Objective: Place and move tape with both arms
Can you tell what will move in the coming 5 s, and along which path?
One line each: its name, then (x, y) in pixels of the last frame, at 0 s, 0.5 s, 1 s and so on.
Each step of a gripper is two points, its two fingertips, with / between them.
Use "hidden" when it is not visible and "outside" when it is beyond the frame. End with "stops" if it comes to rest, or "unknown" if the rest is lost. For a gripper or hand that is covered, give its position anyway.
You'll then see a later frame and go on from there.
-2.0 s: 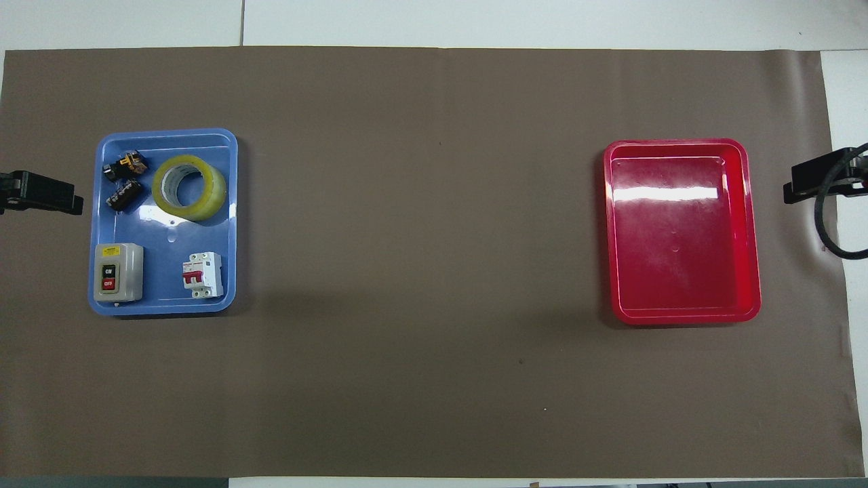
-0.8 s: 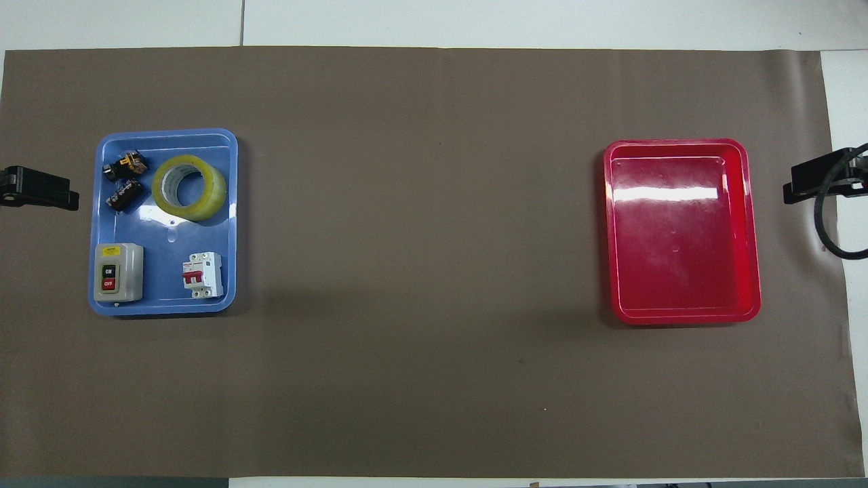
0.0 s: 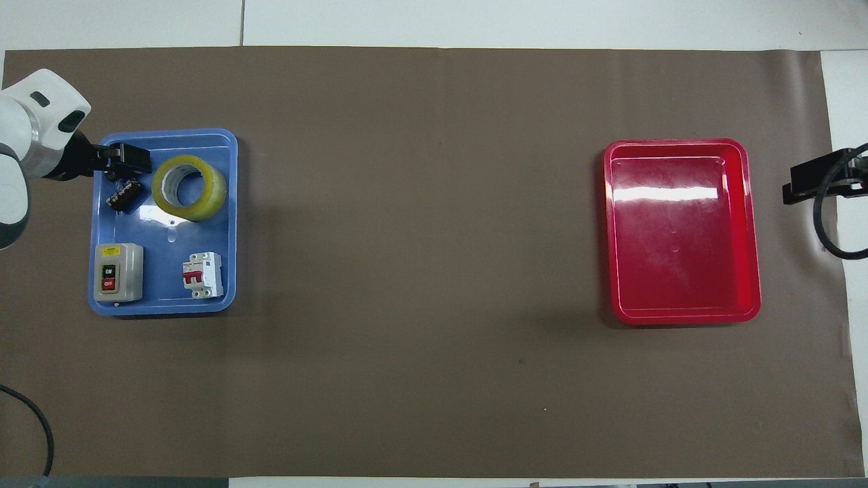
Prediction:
yellow tape roll: (189, 187) (189, 187) (189, 187) (178, 186) (248, 185) (355, 207) (430, 232) stops
robot's left gripper: (142, 164)/(86, 168) (174, 177)/(125, 181) (177, 182)/(146, 184) (153, 183)/(142, 183) (221, 183)/(209, 185) (346, 209)/(335, 211) (410, 227)/(399, 228) (419, 213)/(376, 218) (306, 178)/(250, 191) (171, 176)/(107, 188) (84, 183)/(12, 194)
robot's right gripper: outside/(791, 194) outside/(791, 194) outside/(791, 194) outside/(791, 194) outside/(791, 195) outside/(791, 195) outside/(792, 198) outside/(790, 203) (817, 195)/(737, 197) (581, 194)/(517, 196) (489, 214)/(436, 218)

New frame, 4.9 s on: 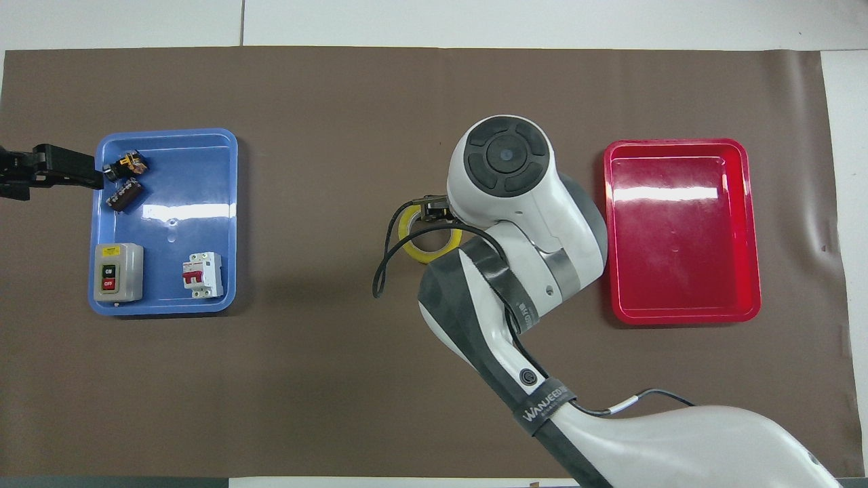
yellow tape roll: (430, 232) (430, 232) (430, 232) (430, 232) (452, 220) (572, 199) (692, 202) (698, 223) (687, 233) stops
robot's left gripper: (93, 179)/(23, 190) (92, 198)/(20, 206) (96, 204)/(24, 211) (94, 210)/(21, 214) stops
robot's right gripper: (502, 210)/(446, 214) (485, 224)/(437, 229) (485, 228)/(439, 236) (476, 230)/(447, 236) (472, 233)/(461, 235) (603, 186)/(589, 187) (752, 197)/(740, 199) (721, 223)/(710, 226) (714, 227)/(703, 229) (717, 226)/(694, 230) (756, 179)/(699, 183)

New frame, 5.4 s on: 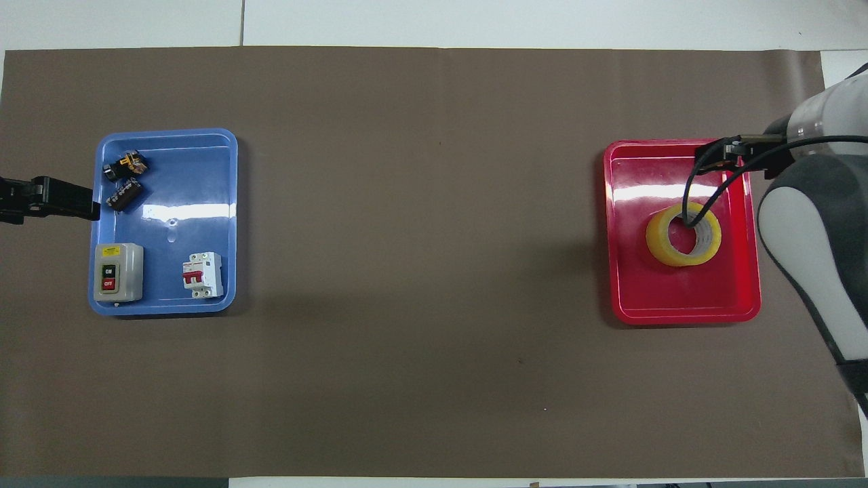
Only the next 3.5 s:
robot's right gripper: (765, 171)/(700, 167) outside/(802, 203) outside/(798, 212) (865, 218)/(778, 213) (863, 218)/(776, 214) (861, 217)/(774, 213) stops

